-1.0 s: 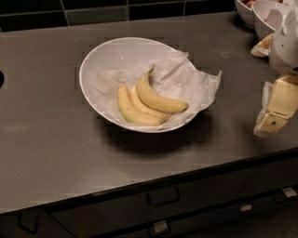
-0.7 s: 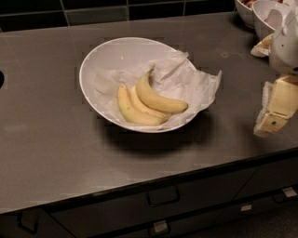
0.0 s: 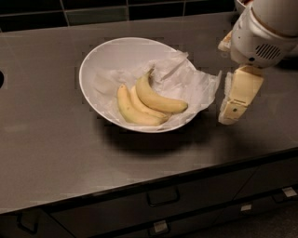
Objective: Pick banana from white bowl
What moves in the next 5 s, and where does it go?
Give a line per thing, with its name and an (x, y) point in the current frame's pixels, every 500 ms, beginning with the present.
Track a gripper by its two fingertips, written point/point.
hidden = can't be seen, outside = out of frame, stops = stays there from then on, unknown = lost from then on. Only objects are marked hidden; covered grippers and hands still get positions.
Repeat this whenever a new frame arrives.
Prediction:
robot gripper: (224, 121)/(219, 48) (216, 119)/(215, 46) (196, 115)/(203, 42) (188, 113)/(200, 43) (179, 112)/(197, 45) (171, 110)/(186, 55) (162, 109)/(174, 66) (156, 107)/(167, 74) (156, 105)/(167, 76) (154, 104)/(165, 78) (150, 107)/(161, 82)

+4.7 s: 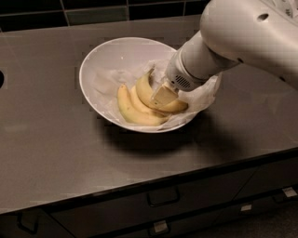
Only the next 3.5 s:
yellow banana: (156, 98) (156, 98) (156, 98) (156, 96) (155, 93) (150, 84) (146, 76) (142, 71)
robot gripper: (153, 104)/(164, 79) (149, 108)/(160, 83) (147, 109)/(157, 84) (146, 108)/(156, 85) (147, 104)/(153, 87) (144, 98)/(150, 78) (141, 91)/(148, 69) (139, 86)/(146, 64)

